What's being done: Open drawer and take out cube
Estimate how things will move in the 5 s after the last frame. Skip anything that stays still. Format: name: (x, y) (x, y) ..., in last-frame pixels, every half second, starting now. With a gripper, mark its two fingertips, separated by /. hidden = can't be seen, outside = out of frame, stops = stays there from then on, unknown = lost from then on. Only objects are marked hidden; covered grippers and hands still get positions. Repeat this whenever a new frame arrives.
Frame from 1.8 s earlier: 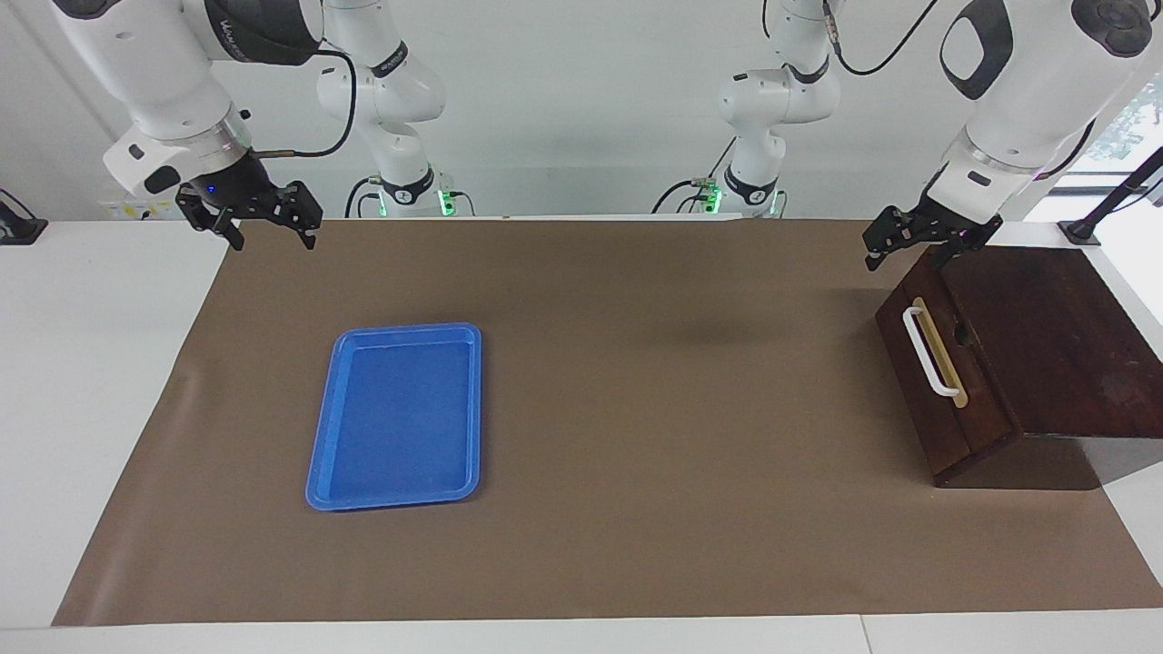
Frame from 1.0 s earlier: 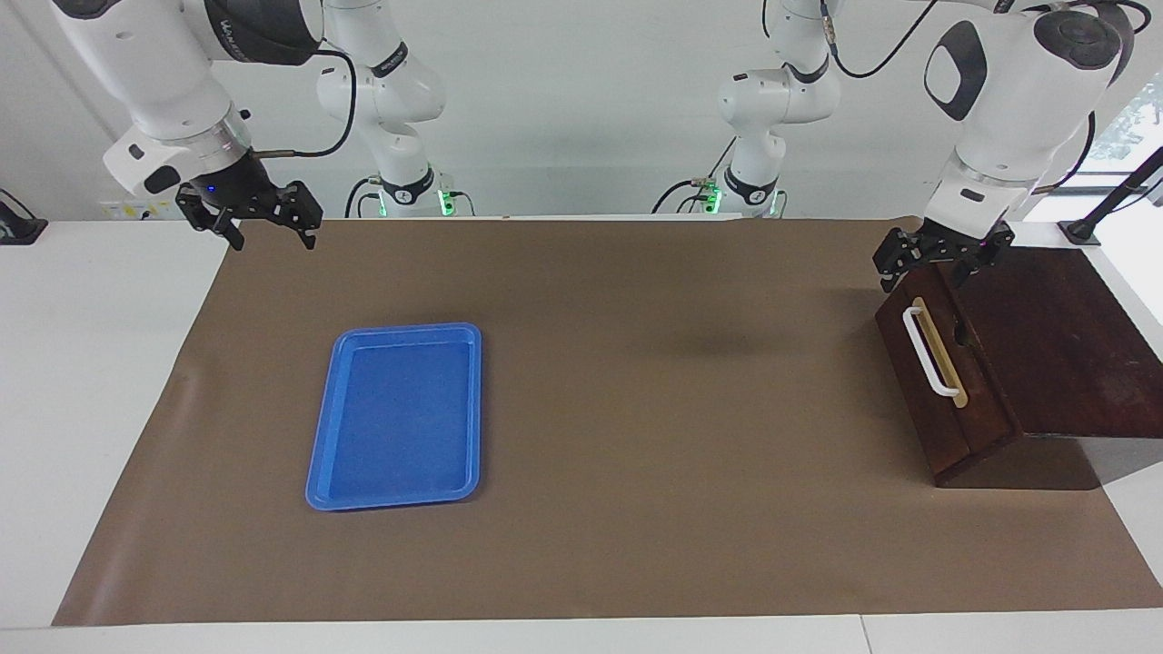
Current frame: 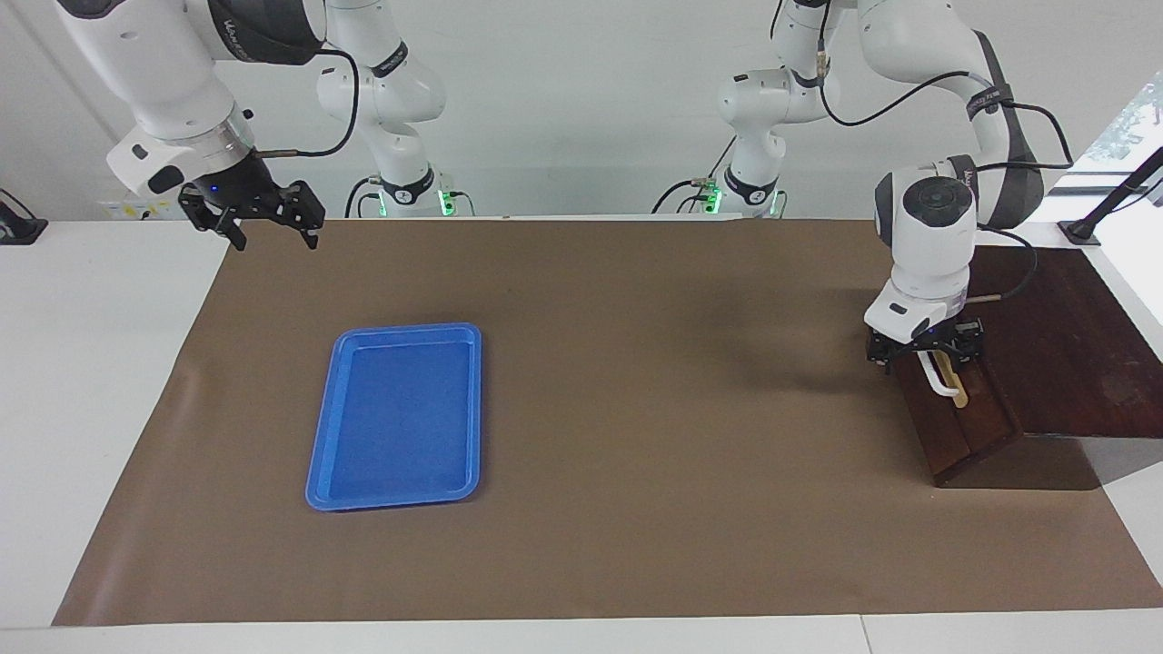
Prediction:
yellow cube: hidden hidden (928, 329) (910, 331) (896, 332) (895, 332) (892, 332) (893, 332) (901, 326) (892, 312) (810, 308)
wooden drawer with white handle: (1005, 360) (1000, 360) (944, 358) (928, 359) (916, 360) stops
robot's left gripper: (892, 370)/(955, 367) (872, 381)/(931, 373) (811, 396)/(866, 383) (788, 394)/(842, 378) (904, 353)/(948, 322) (919, 348)/(952, 316) (896, 346)/(928, 315) (898, 353)/(925, 323) (910, 349)/(925, 330) (938, 321)/(951, 299) (827, 328)/(825, 301)
robot's right gripper: (244, 245)/(311, 244) (250, 245)/(316, 243) (251, 245)/(318, 243) (251, 245)/(318, 242) (251, 245)/(318, 243) (248, 244)/(315, 243) (252, 245)/(317, 242) (259, 251)/(320, 252) (341, 264)/(387, 280) (472, 291)/(501, 322) (547, 281)/(571, 318)

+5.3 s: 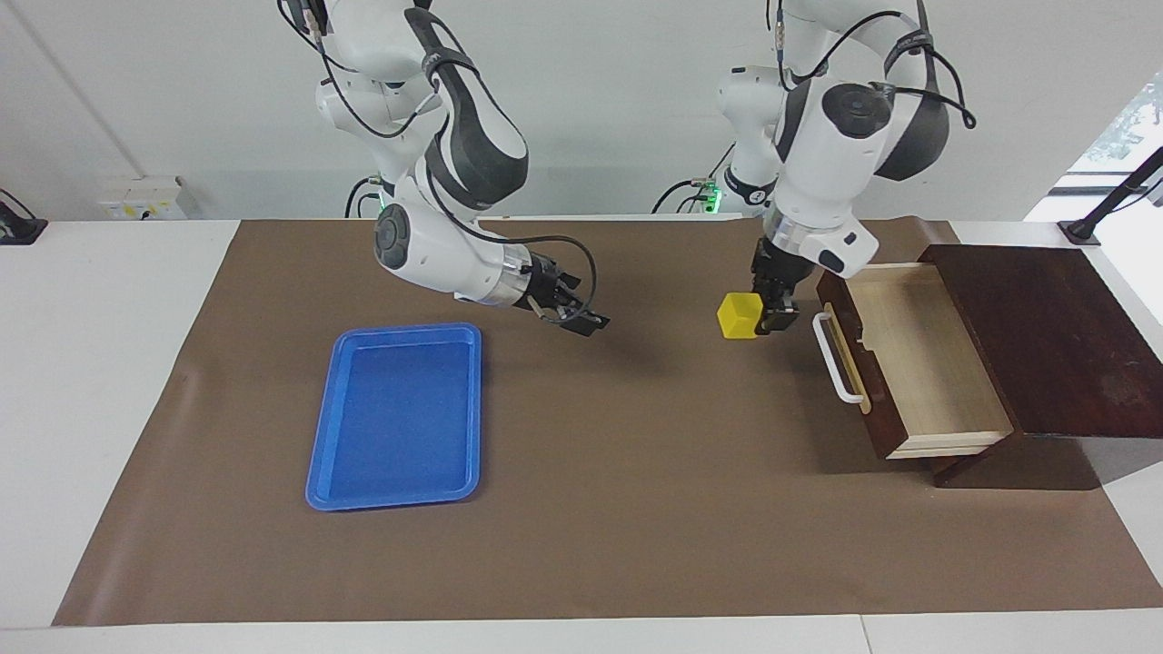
yellow cube: (741, 314) (666, 311) (653, 309) (654, 314) (654, 314) (652, 314) (652, 316) (617, 329) (491, 368) (440, 375) (418, 367)
wooden drawer with white handle: (916, 360) (916, 360) (916, 360) (916, 360) (916, 360) (916, 360) (916, 360) (916, 360) (922, 358) (954, 356) (1005, 360)
robot's left gripper: (763, 331)/(757, 305) (688, 325)/(677, 301) (677, 325)/(666, 301) (678, 328)/(666, 305) (678, 328)/(665, 305) (676, 327)/(664, 304) (683, 331)/(667, 301) (779, 352)/(751, 311) (846, 372)/(833, 327) (913, 371)/(900, 327) (956, 364)/(942, 320)
robot's right gripper: (579, 286)/(605, 322) (617, 307)/(634, 351) (637, 297)/(656, 340) (636, 299)/(656, 341) (640, 304)/(656, 338) (643, 311)/(655, 336) (641, 312)/(652, 337) (606, 324)/(616, 351) (478, 365)/(478, 396) (431, 369)/(433, 396) (416, 363)/(419, 387)

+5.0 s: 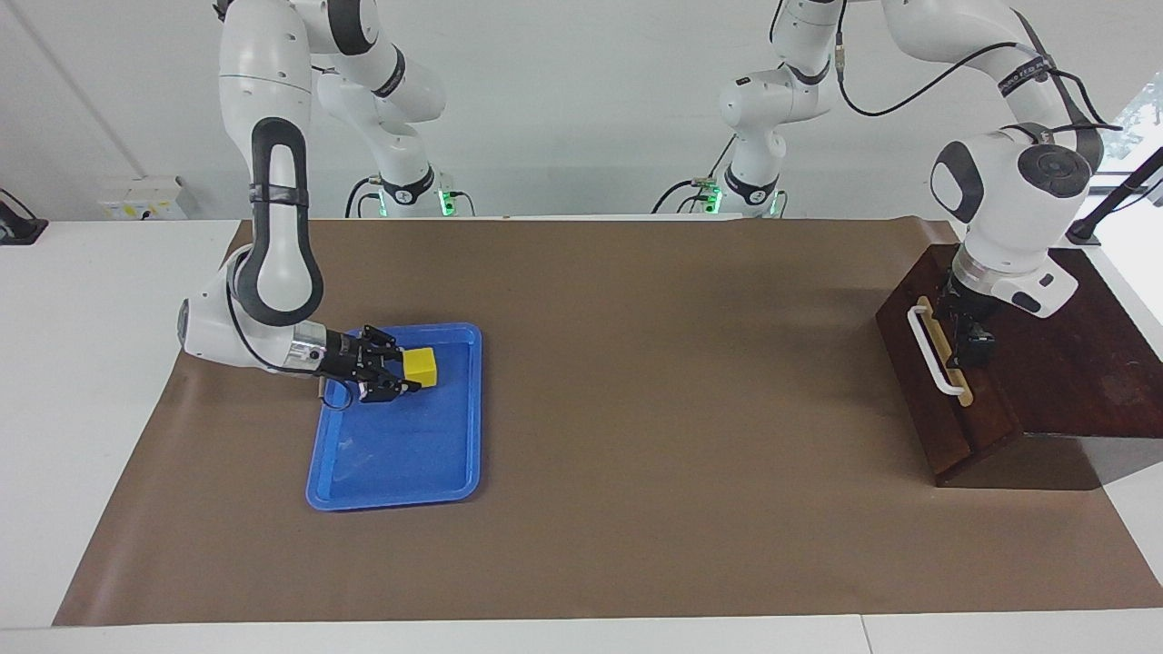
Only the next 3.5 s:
robot's left gripper: (956, 364)/(942, 320) (956, 344)/(954, 301) (891, 273)/(928, 246) (845, 263)/(896, 251) (848, 260)/(902, 250) (849, 259)/(904, 251) (853, 258)/(908, 252) (871, 265)/(927, 257)
robot's right gripper: (416, 363)/(419, 387) (421, 358)/(423, 381) (414, 349)/(418, 389) (405, 348)/(410, 389) (343, 309)/(371, 341) (264, 284)/(324, 288) (245, 251)/(316, 247) (254, 274)/(320, 270)

